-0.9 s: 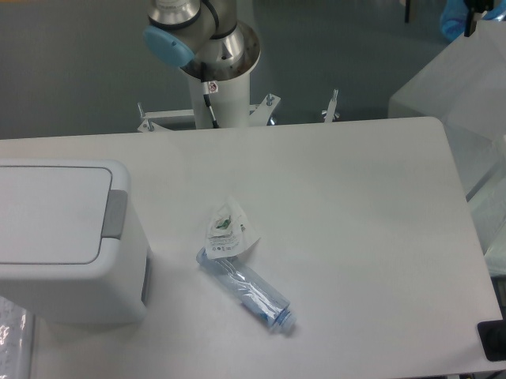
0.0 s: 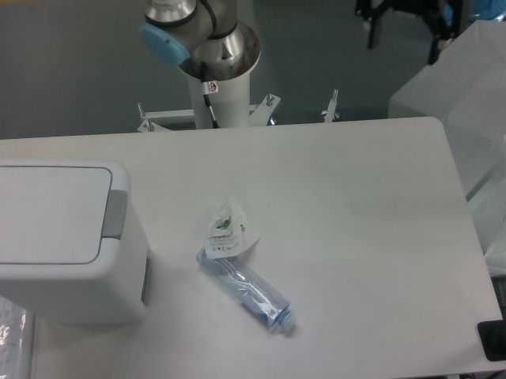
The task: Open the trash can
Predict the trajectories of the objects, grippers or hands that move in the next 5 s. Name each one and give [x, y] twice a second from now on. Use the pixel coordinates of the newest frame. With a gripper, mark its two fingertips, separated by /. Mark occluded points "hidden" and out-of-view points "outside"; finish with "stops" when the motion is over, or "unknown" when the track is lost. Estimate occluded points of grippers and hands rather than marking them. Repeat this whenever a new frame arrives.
gripper: [433, 62]/[377, 48] [380, 88]/[319, 74] [303, 129]/[243, 114] [249, 167]/[185, 156] [209, 201]/[147, 191] [191, 215]/[129, 205] [183, 221]/[122, 211] [181, 223]/[121, 214] [178, 227]/[118, 217] stops

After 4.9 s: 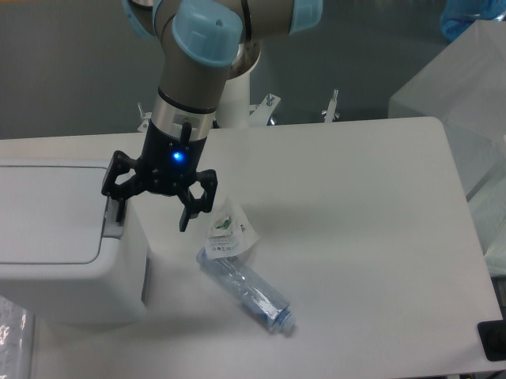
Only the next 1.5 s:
gripper: [181, 228]/[121, 219] [181, 228]/[122, 219] [197, 221]/[130, 211] [323, 185]/[252, 193]

